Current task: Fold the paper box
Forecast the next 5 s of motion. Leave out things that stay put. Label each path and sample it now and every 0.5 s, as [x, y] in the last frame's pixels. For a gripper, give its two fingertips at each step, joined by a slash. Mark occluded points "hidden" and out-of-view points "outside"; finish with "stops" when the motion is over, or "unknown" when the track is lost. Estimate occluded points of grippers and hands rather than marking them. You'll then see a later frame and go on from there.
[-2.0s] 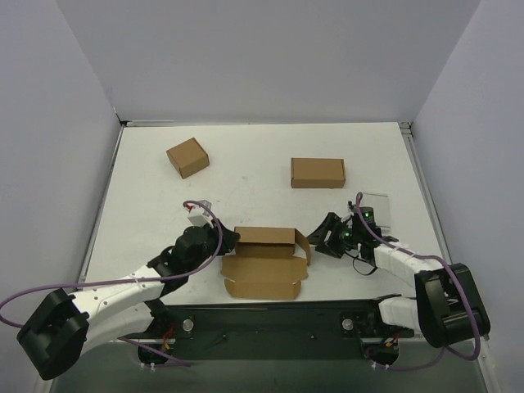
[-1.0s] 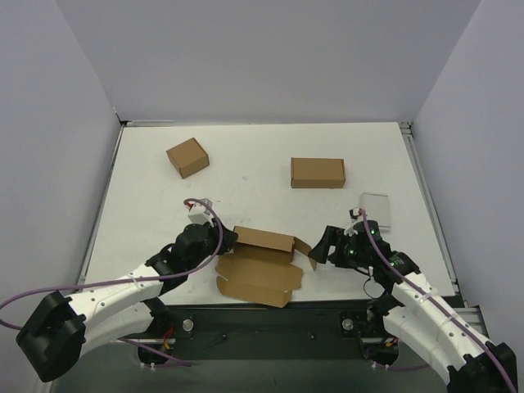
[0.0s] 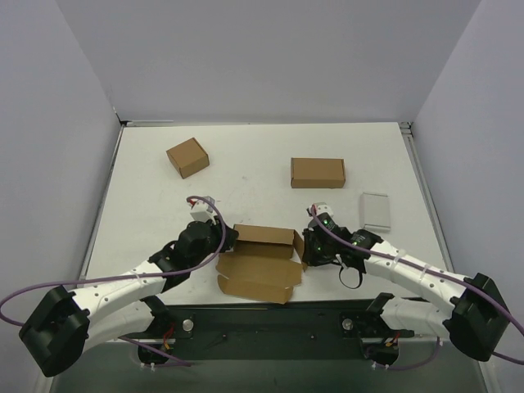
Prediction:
foldable brown cardboard box: [261, 262] [264, 260] [268, 257] stops
robot's left gripper: [231, 233]/[238, 232] [232, 231]/[239, 231] [234, 229]/[241, 229] [236, 229]/[243, 229] stops
robot's right gripper: [303, 259]/[303, 259] [305, 253]/[305, 253] [308, 246]/[308, 246] [308, 245]/[309, 245] [310, 247]/[311, 247] [318, 242]/[319, 242] [311, 247]/[311, 247] [307, 250]/[321, 247] [304, 260]/[305, 260] [307, 267]/[307, 267] [298, 256]/[312, 254]

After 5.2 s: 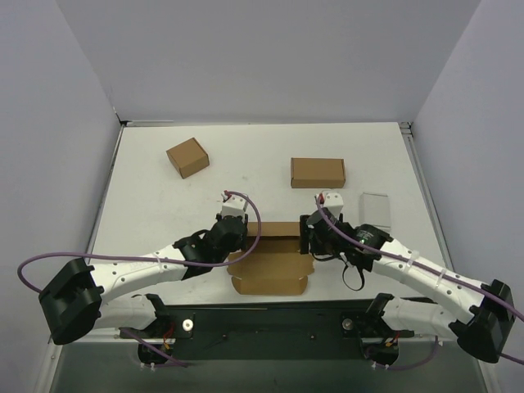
foldable brown cardboard box: [272, 258] [272, 258] [270, 258] [266, 257] [261, 247] [255, 234] [255, 234] [256, 233] [258, 231] [257, 232] [253, 237]
robot's left gripper: [240, 228]/[247, 229] [239, 228]/[247, 229] [238, 228]/[245, 229] [237, 222]/[253, 227] [262, 219]/[280, 230] [289, 254]/[299, 263] [286, 261]/[292, 266] [283, 260]/[287, 263] [283, 261]/[286, 262] [288, 262]/[290, 263] [292, 266]/[294, 267]
robot's right gripper: [302, 243]/[319, 241] [316, 249]/[330, 246] [314, 244]/[314, 244] [311, 249]/[311, 249] [308, 247]/[308, 247] [307, 248]/[307, 248] [307, 249]/[307, 249] [307, 249]/[307, 249] [307, 249]/[307, 249] [301, 251]/[301, 251] [298, 251]/[298, 251]

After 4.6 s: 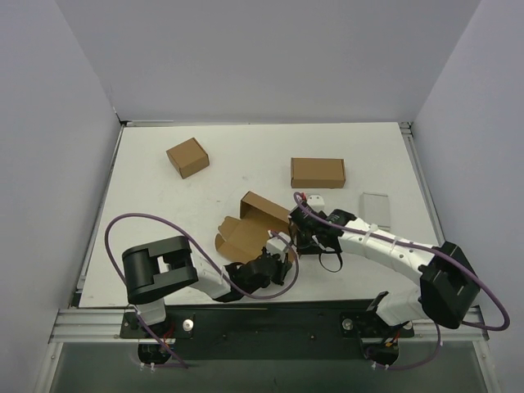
foldable brown cardboard box: [256, 233] [251, 238] [252, 239] [252, 240] [251, 240] [250, 239] [258, 242] [268, 244] stops
robot's left gripper: [290, 263]/[292, 264] [293, 267]/[294, 268] [275, 248]/[289, 256] [215, 207]/[235, 208] [217, 207]/[234, 207] [226, 204]/[236, 204] [234, 204]/[238, 204] [243, 214]/[247, 214] stops
robot's right gripper: [300, 252]/[300, 252] [298, 251]/[298, 251] [301, 250]/[301, 250] [303, 249]/[303, 249] [303, 249]/[303, 249] [303, 249]/[303, 249] [297, 246]/[297, 246] [294, 249]/[296, 248] [285, 245]/[305, 242] [319, 222]/[341, 224] [313, 236]/[331, 234]

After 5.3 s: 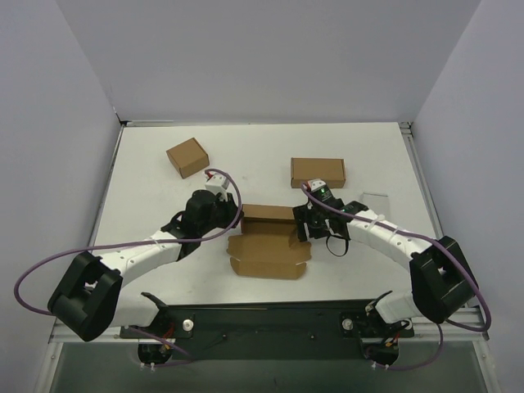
foldable brown cardboard box: [269, 242] [272, 238] [274, 233] [277, 228] [277, 226] [277, 226] [277, 226] [278, 225] [280, 223] [283, 225] [289, 233]
robot's left gripper: [240, 212]/[244, 213] [240, 212]/[244, 213] [240, 210]/[244, 211] [242, 208]/[245, 209] [237, 203]/[251, 207] [251, 189]/[266, 200] [259, 200]/[269, 217] [267, 197]/[271, 205] [267, 195]/[270, 203] [268, 195]/[269, 197] [268, 200]/[268, 201]
robot's right gripper: [300, 236]/[318, 231] [295, 231]/[312, 226] [290, 226]/[305, 218] [291, 221]/[305, 213] [287, 219]/[301, 212] [292, 221]/[305, 216] [304, 213]/[323, 211] [313, 219]/[332, 220] [318, 222]/[337, 223] [319, 225]/[339, 227] [321, 214]/[341, 216]

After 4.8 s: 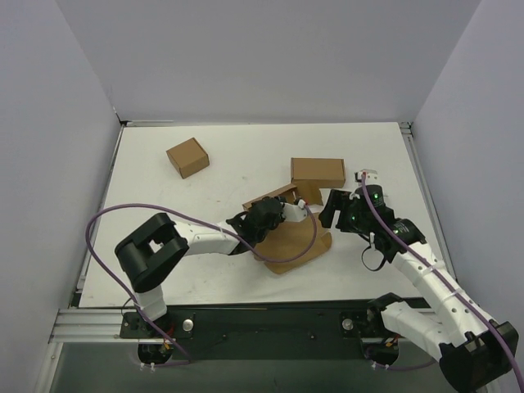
foldable brown cardboard box: [287, 228] [291, 240] [286, 255] [285, 263] [287, 266] [290, 266] [292, 267] [293, 266] [291, 259] [291, 246] [290, 244]
robot's left gripper: [267, 197]/[268, 199] [266, 203]/[267, 204] [263, 217]/[264, 218] [265, 223]/[265, 224] [267, 227]/[267, 229] [268, 229]/[268, 230] [268, 230]/[269, 231] [270, 228]/[270, 230] [271, 228]/[272, 229] [259, 211]/[270, 231] [213, 177]/[234, 190]
robot's right gripper: [321, 216]/[341, 218] [338, 208]/[356, 213] [327, 213]/[343, 217] [307, 225]/[321, 226] [301, 227]/[314, 228] [300, 233]/[308, 233] [301, 235]/[304, 234] [304, 234]/[306, 233] [305, 233]/[306, 232] [311, 231]/[312, 231] [292, 220]/[306, 216]

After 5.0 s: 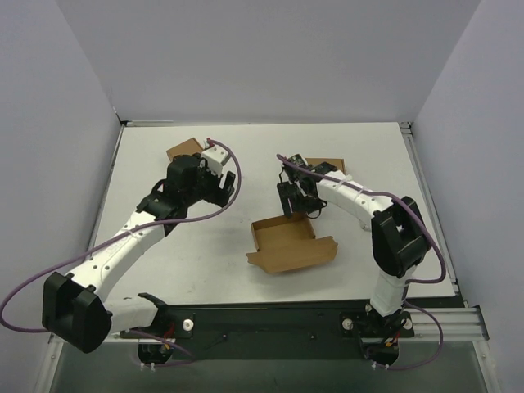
foldable brown cardboard box: [290, 244] [290, 244] [285, 239] [280, 235] [275, 230] [274, 229] [272, 228] [271, 227] [268, 230] [273, 237] [273, 237]
robot's left gripper: [213, 177]/[234, 190] [223, 194]/[242, 201] [232, 183]/[245, 186] [242, 195]/[255, 200] [240, 234]/[252, 239] [237, 256]/[251, 262] [221, 188]/[239, 193] [226, 185]/[241, 194] [231, 187]/[245, 200] [220, 189]/[233, 200] [229, 197]/[239, 209]
robot's right gripper: [289, 216]/[305, 212] [300, 209]/[320, 205] [305, 277]/[319, 273] [297, 281]/[314, 279] [289, 242]/[308, 243] [291, 225]/[309, 225] [302, 212]/[323, 209] [291, 216]/[308, 212] [282, 210]/[282, 210] [282, 216]/[282, 216] [283, 215]/[283, 215]

